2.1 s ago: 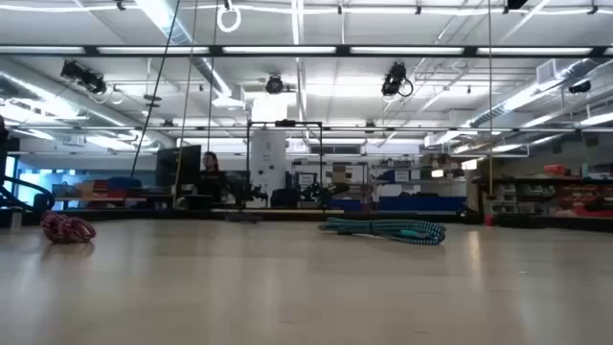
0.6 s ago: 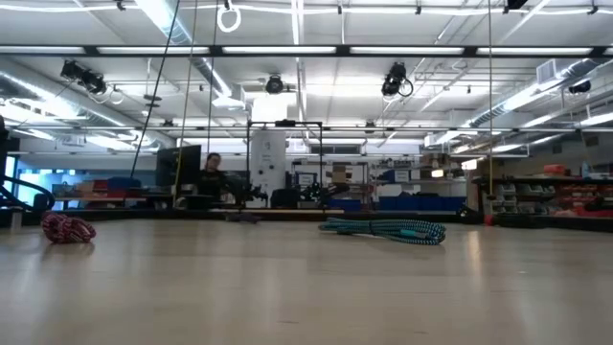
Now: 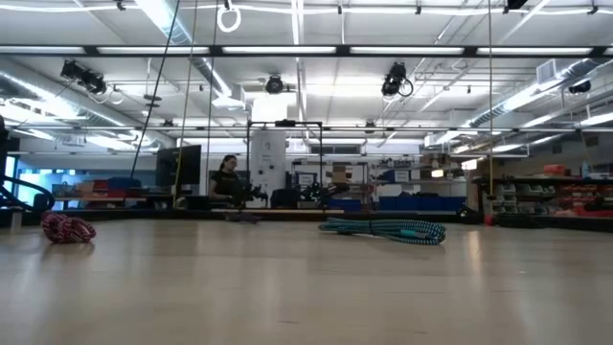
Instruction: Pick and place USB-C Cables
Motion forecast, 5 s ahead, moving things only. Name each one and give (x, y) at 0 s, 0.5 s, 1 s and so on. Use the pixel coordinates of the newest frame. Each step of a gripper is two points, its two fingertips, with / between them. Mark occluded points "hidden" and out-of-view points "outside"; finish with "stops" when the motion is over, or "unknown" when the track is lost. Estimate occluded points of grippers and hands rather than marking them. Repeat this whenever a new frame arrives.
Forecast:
robot's left gripper: outside outside outside outside outside outside outside outside (188, 37)/(187, 26) (198, 63)/(203, 50) (201, 70)/(206, 57)
robot's right gripper: outside outside outside outside outside outside outside (400, 27)/(398, 34) (383, 135)/(385, 147) (368, 198)/(374, 203) (375, 240)/(379, 235)

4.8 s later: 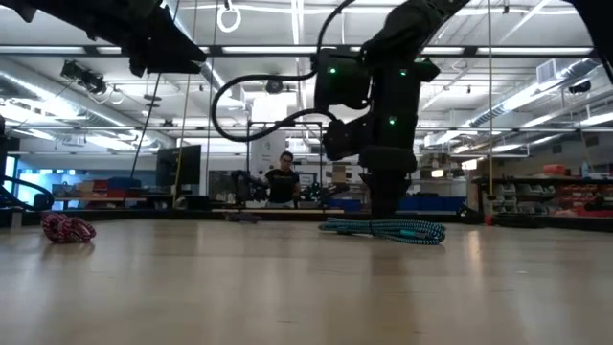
teal braided cable: (383, 231) (380, 231) (380, 231) (380, 231) (375, 230) (328, 197) (206, 49) hidden hidden hidden hidden
robot's left gripper: (200, 69)/(206, 57) (200, 73)/(204, 58) (202, 70)/(204, 57) (201, 72)/(204, 59) (197, 79)/(201, 66) (197, 79)/(200, 67) (185, 41)/(185, 23) outside outside outside outside
robot's right gripper: (376, 237)/(379, 231) (364, 236)/(371, 231) (345, 191)/(355, 193) (361, 213)/(369, 208) (356, 234)/(364, 229) (328, 223)/(328, 223) outside outside outside outside outside

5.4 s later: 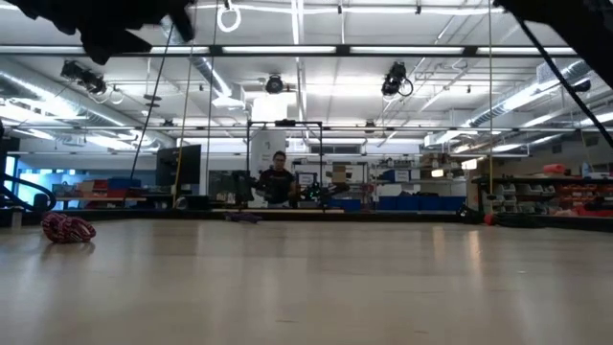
pink braided cable: (68, 228) (68, 228) (68, 228) (68, 228) (68, 228) (73, 214) (80, 191) (86, 172) hidden hidden hidden
robot's left gripper: (151, 48)/(142, 26) (137, 116)/(135, 101) (42, 185)/(11, 166) (60, 166)/(31, 155) (81, 158)/(34, 152) (99, 209)/(49, 208) (87, 235)/(44, 238) (63, 128)/(59, 127) outside outside outside
robot's right gripper: outside/(74, 12) (364, 18)/(360, 30) outside outside outside outside outside outside outside outside outside

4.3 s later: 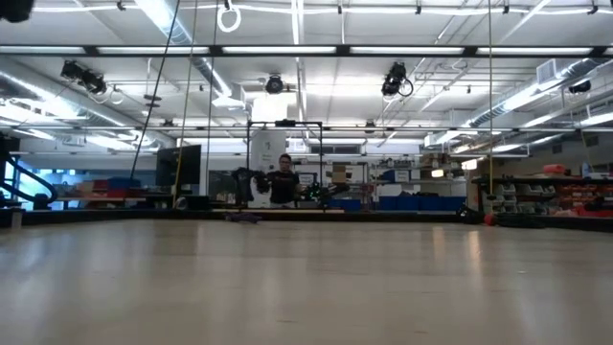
clear plastic container: hidden hidden hidden hidden hidden (4, 139) (14, 177) (14, 177) (20, 179) stops

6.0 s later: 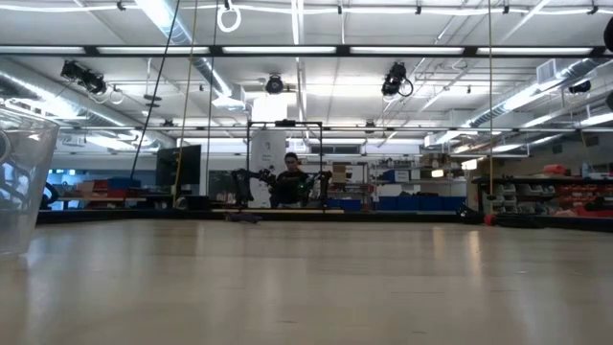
white coiled cable: hidden (515, 52) hidden hidden (133, 6) (162, 4) (152, 4) (137, 5) hidden hidden hidden
robot's left gripper: outside outside outside (109, 3)/outside outside outside outside outside outside outside (27, 69)/outside
robot's right gripper: outside (447, 37)/(443, 48) outside outside outside outside outside outside (330, 105)/(333, 102) (425, 94)/(426, 94) (445, 117)/(448, 114)

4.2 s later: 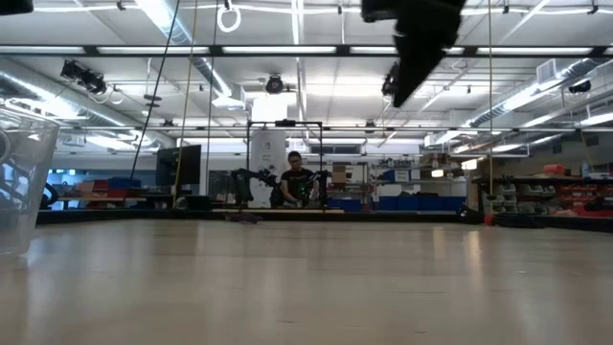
black cable with red strap: (499, 219) (499, 219) (499, 219) (499, 219) (499, 219) (499, 219) (499, 219) (499, 219) (497, 219) (457, 210) (416, 210)
robot's left gripper: outside outside (85, 57)/(60, 39) (85, 31)/(59, 0) (96, 22)/outside (125, 14)/outside (120, 14)/outside stops
robot's right gripper: (392, 107)/(393, 107) (437, 96)/(438, 95) (464, 148)/(470, 147) (494, 181)/(502, 177) (483, 192)/(492, 190) (499, 213)/(509, 210) (505, 219)/(515, 216) (506, 219)/(515, 216) (513, 218)/(514, 218) (489, 211)/(489, 211) (408, 148)/(408, 148)

